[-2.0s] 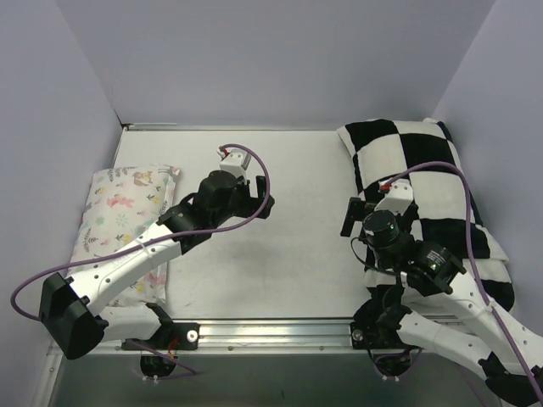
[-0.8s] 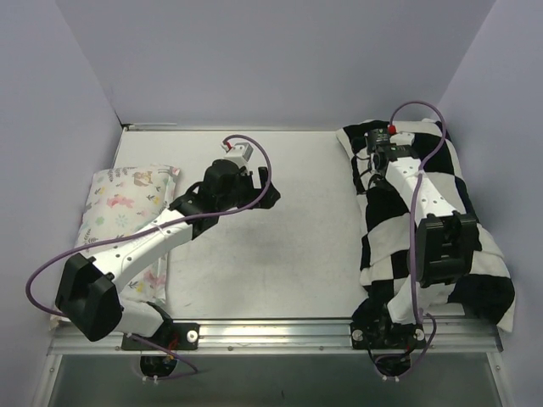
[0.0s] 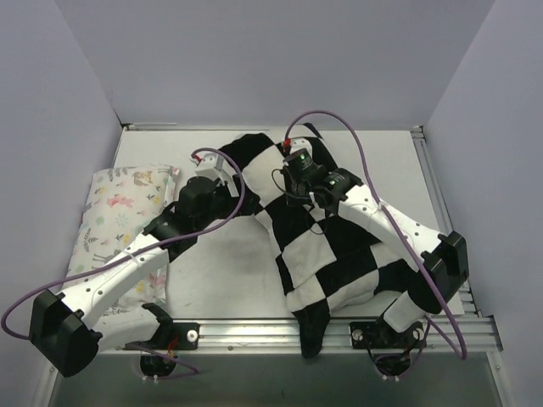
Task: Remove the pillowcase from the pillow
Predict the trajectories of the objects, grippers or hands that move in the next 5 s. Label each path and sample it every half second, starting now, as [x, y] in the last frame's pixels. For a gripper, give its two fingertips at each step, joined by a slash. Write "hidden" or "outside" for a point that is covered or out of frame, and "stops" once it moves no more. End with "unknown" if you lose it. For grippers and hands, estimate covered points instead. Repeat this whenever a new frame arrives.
black and white checkered pillowcase: [318, 229] [306, 224] [297, 219] [290, 213] [284, 206] [277, 198] [272, 193] [271, 193] [271, 191] stops
robot's left gripper: [233, 199]/[258, 197] [236, 206]/[263, 208] [294, 216]/[320, 235] [299, 217]/[319, 233] [295, 199]/[295, 199] [271, 182]/[271, 182] [274, 187]/[274, 187] [275, 186]/[275, 186] [280, 178]/[280, 178] [283, 175]/[285, 175] [301, 190]/[328, 201]
robot's right gripper: [289, 197]/[292, 196] [265, 179]/[293, 174] [344, 194]/[374, 201] [341, 230]/[370, 237] [325, 230]/[354, 237] [349, 201]/[351, 202] [298, 197]/[324, 202] [293, 190]/[312, 194] [348, 213]/[351, 214] [343, 232]/[345, 233] [342, 230]/[344, 232]

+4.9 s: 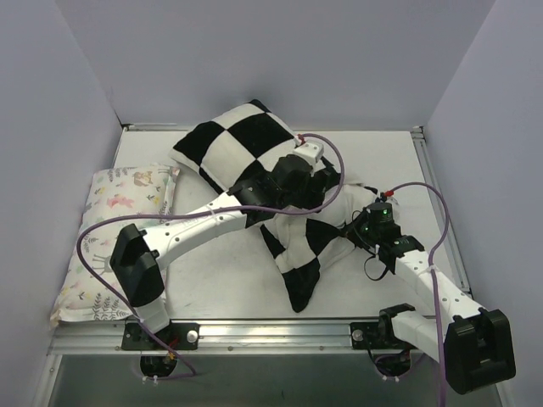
black and white checkered pillowcase: [273, 189] [273, 189] [273, 184] [277, 181] [278, 179] [277, 177] [272, 173] [267, 171] [261, 173] [248, 179] [248, 188]
white pillow: [278, 187] [278, 187] [278, 182] [281, 180] [281, 178] [279, 175] [275, 170] [269, 169] [265, 173] [255, 181] [255, 189]
robot's left gripper: [298, 188]/[324, 198] [307, 210]/[335, 220] [316, 201]/[317, 201] [325, 196]/[325, 196] [327, 194]/[327, 194] [319, 175]/[319, 175] [296, 156]/[296, 156] [285, 148]/[285, 148] [282, 181]/[282, 181] [290, 190]/[290, 190] [279, 199]/[279, 199]
robot's right gripper: [342, 230]/[344, 232] [343, 230]/[345, 231] [345, 226]/[346, 228] [324, 214]/[346, 222] [331, 224]/[333, 225] [344, 243]/[346, 244] [337, 231]/[339, 232] [338, 227]/[340, 229] [336, 220]/[348, 227] [319, 202]/[346, 208] [369, 208]/[371, 209]

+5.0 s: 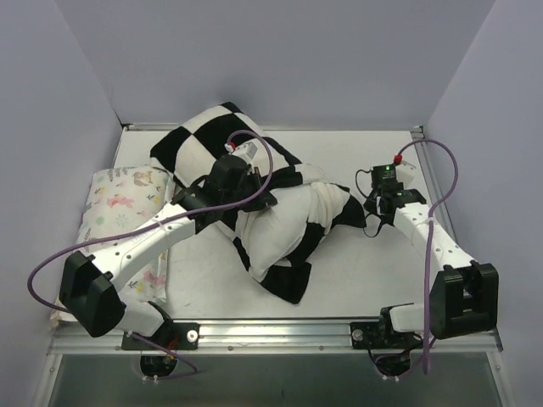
black and white checkered pillowcase: [248, 188] [246, 197] [242, 197] [252, 195] [253, 192] [254, 189] [258, 195] [260, 196] stops
white pillow: [255, 190] [252, 196] [252, 196] [264, 197] [273, 197] [284, 199] [291, 202] stops
robot's left gripper: [276, 201]/[276, 201] [274, 210]/[274, 210] [285, 207]/[285, 207] [288, 201]/[288, 201] [276, 202]/[276, 202] [303, 221]/[303, 221] [338, 207]/[343, 207] [324, 200]/[343, 200] [274, 182]/[296, 179] [248, 196]/[269, 190] [255, 182]/[255, 182]
robot's right gripper: [372, 208]/[374, 209] [329, 203]/[350, 209] [324, 228]/[332, 229] [364, 221]/[366, 222] [357, 216]/[359, 218] [346, 173]/[361, 187] [354, 173]/[378, 188] [340, 214]/[370, 222] [332, 235]/[362, 240] [320, 241]/[347, 244] [339, 224]/[343, 225]

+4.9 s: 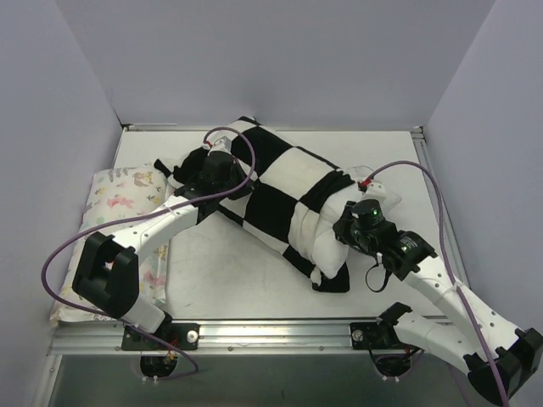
black and white checkered pillowcase: [262, 195] [263, 188] [267, 191] [270, 192] [270, 192] [270, 192] [273, 187] [253, 195] [256, 199] [275, 194] [277, 189]
white pillow: [291, 200] [301, 198] [307, 198] [308, 199] [308, 199] [308, 199] [308, 198] [293, 215] [289, 231] [296, 227] [295, 217]
robot's left gripper: [254, 184]/[254, 184] [233, 167]/[233, 167] [220, 173]/[236, 165] [229, 225]/[250, 219] [249, 220]/[265, 216] [259, 216]/[263, 214] [241, 171]/[241, 171] [260, 126]/[260, 126] [289, 147]/[289, 147] [275, 137]/[296, 137] [266, 197]/[288, 204]
robot's right gripper: [336, 226]/[341, 227] [361, 217]/[366, 218] [372, 218]/[376, 220] [372, 221]/[377, 223] [372, 222]/[377, 224] [372, 223]/[377, 224] [370, 214]/[375, 215] [349, 215]/[364, 221] [362, 179]/[389, 197] [337, 224]/[365, 231] [321, 260]/[349, 264]

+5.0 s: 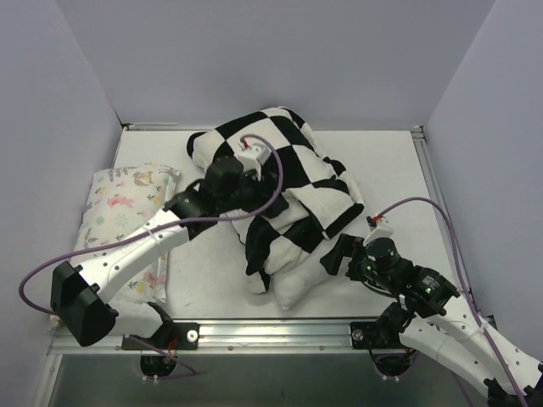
black and white checkered pillowcase: [277, 188] [276, 188] [272, 176] [254, 174] [260, 177] [261, 177] [265, 177] [267, 179] [268, 180] [272, 178] [268, 176]
white pillow: [295, 216] [295, 216] [303, 206] [322, 203] [318, 210] [323, 209] [327, 205] [327, 208] [328, 209] [335, 211] [333, 215]
robot's left gripper: [266, 197]/[288, 205] [282, 231]/[296, 239] [268, 190]/[268, 190] [237, 173]/[237, 173] [251, 188]/[251, 188] [254, 186]/[254, 186] [245, 179]/[266, 178] [230, 207]/[251, 202] [239, 205]/[255, 195] [231, 182]/[231, 182] [196, 163]/[196, 163]
robot's right gripper: [321, 260]/[349, 264] [308, 256]/[333, 262] [339, 238]/[343, 239] [376, 223]/[379, 224] [338, 216]/[373, 214] [308, 238]/[339, 226] [333, 211]/[337, 211] [338, 207]/[342, 207] [339, 210]/[342, 210] [349, 208]/[353, 208] [359, 206]/[362, 207]

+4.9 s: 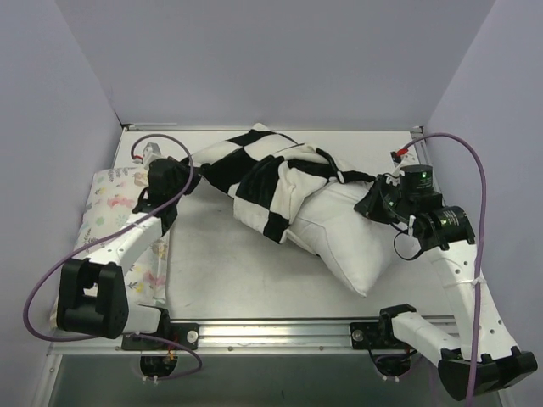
black and white checkered pillowcase: [267, 176] [270, 176] [252, 199] [250, 207] [246, 192] [253, 197] [253, 198] [253, 199] [248, 197] stops
white pillow: [333, 215] [333, 216] [322, 220] [321, 208] [293, 185] [293, 187] [293, 187] [292, 187] [295, 190] [310, 188] [309, 193]
robot's left gripper: [200, 169]/[200, 169] [199, 154]/[199, 154] [225, 131]/[225, 131] [224, 133]/[224, 133] [237, 149]/[261, 148] [275, 185]/[295, 187] [258, 185]/[258, 185] [249, 188]/[272, 190] [278, 193]/[279, 193] [241, 184]/[241, 184] [215, 196]/[215, 196]
robot's right gripper: [358, 207]/[361, 208] [356, 205]/[362, 206] [339, 202]/[361, 202] [340, 209]/[374, 208] [333, 202]/[359, 208] [338, 197]/[369, 206] [352, 186]/[380, 200] [352, 190]/[354, 191] [347, 200]/[350, 201] [373, 191]/[375, 192] [362, 189]/[379, 195]

